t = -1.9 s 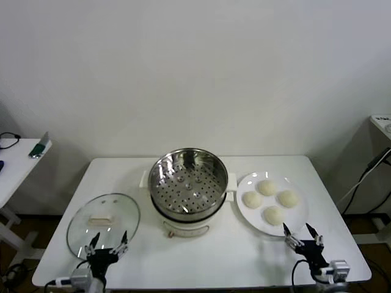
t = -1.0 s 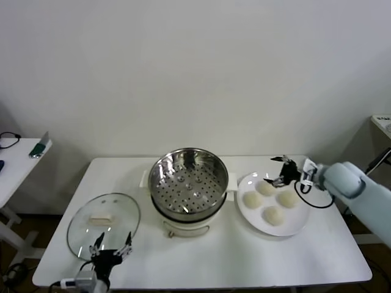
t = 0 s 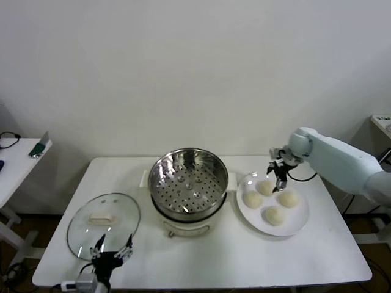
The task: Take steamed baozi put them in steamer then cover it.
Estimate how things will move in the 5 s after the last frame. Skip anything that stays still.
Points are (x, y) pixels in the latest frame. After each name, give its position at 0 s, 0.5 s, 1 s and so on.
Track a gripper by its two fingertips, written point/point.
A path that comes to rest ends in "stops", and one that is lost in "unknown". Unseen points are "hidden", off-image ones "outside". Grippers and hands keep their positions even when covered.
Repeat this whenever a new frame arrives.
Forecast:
white steamed baozi: (266, 187) (266, 187) (266, 187) (266, 184) (261, 167) (230, 154) (200, 157) (192, 170) stops
robot's right gripper: (267, 175)/(272, 193) (266, 179)/(270, 196) (265, 180)/(268, 195) (265, 179)/(268, 194) (261, 162)/(268, 177) (222, 133)/(236, 147) (189, 157)/(208, 165) (184, 167)/(201, 173) (180, 167)/(201, 174) (206, 146)/(226, 160) (262, 158)/(272, 178)

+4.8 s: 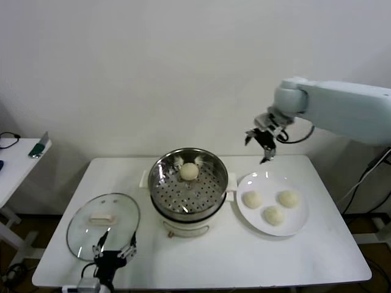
white steamed baozi: (252, 200) (252, 200) (252, 200) (252, 198) (252, 189) (236, 161) (196, 158) (177, 178) (174, 180) (172, 183) (170, 184)
robot's right gripper: (245, 146)/(259, 165) (267, 175)/(273, 196) (259, 187)/(262, 207) (252, 191)/(254, 208) (252, 188)/(254, 203) (243, 146)/(246, 162) (194, 150)/(197, 167) (176, 172)/(179, 189) (169, 176)/(172, 193) (174, 165)/(179, 186) (238, 160)/(246, 180)

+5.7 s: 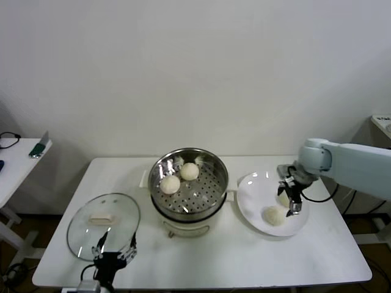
white steamed baozi: (274, 215) (274, 215) (274, 214) (273, 198) (235, 172) (203, 181) (192, 199) (190, 202) stops
robot's right gripper: (279, 195)/(287, 216) (275, 203)/(281, 224) (272, 206)/(277, 225) (270, 199)/(276, 217) (242, 151)/(254, 166) (190, 177)/(211, 186) (180, 201)/(201, 205) (176, 202)/(200, 205) (193, 181)/(217, 189) (261, 165)/(277, 184) (289, 177)/(299, 198)

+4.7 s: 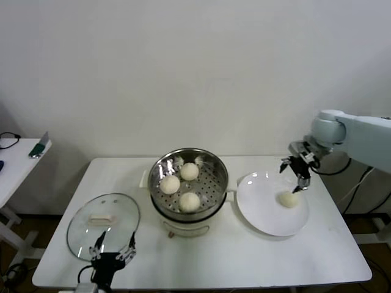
white steamed baozi: (288, 198) (288, 198) (288, 198) (288, 193) (270, 179) (230, 158) (213, 175) (210, 183) stops
robot's right gripper: (277, 172)/(290, 192) (291, 181)/(299, 201) (287, 189)/(294, 208) (287, 190)/(292, 205) (280, 171)/(285, 187) (237, 148)/(241, 166) (214, 165)/(218, 184) (210, 173)/(215, 191) (206, 171)/(211, 192) (200, 148)/(199, 170) (233, 108)/(217, 124)

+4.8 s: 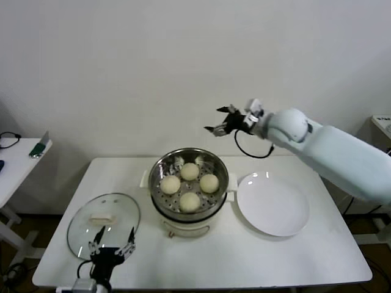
glass lid with cream handle: (103, 226) (103, 226) (103, 226) (103, 226) (103, 226) (103, 226) (103, 225) (101, 223) (100, 205) (109, 182) (156, 177)
robot's left gripper: (104, 228)/(132, 229) (100, 222)/(128, 223) (83, 216)/(113, 219) (64, 207)/(87, 215) (79, 218)/(91, 229) (88, 212)/(96, 223) (93, 204)/(97, 212) (97, 211)/(98, 212) (86, 199)/(87, 200) (85, 167)/(86, 168) (133, 160)/(134, 161)
robot's right gripper: (209, 116)/(198, 135) (269, 118)/(249, 128) (300, 176)/(277, 180) (307, 207)/(283, 208) (308, 216)/(284, 216) (312, 221)/(287, 220) (316, 221)/(290, 220) (317, 218)/(291, 217) (317, 218)/(291, 216) (319, 217)/(292, 214) (319, 214)/(292, 211)

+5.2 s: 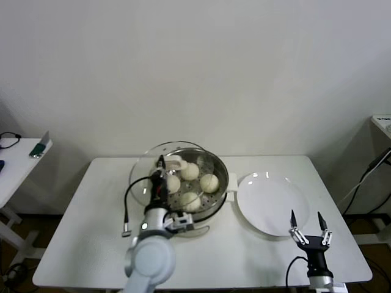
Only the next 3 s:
glass lid with cream handle: (171, 176) (188, 176) (191, 178) (190, 179) stops
robot's left gripper: (150, 157)/(151, 159) (180, 156)/(180, 157) (185, 159)/(185, 161) (184, 162)/(184, 163) (182, 162)/(182, 164) (183, 161)/(184, 170) (160, 156)/(174, 173)
robot's right gripper: (320, 214)/(294, 211) (327, 215)/(300, 211) (333, 214)/(305, 210) (334, 215)/(306, 211) (333, 216)/(305, 212) (330, 214)/(303, 210) (324, 215)/(298, 211)

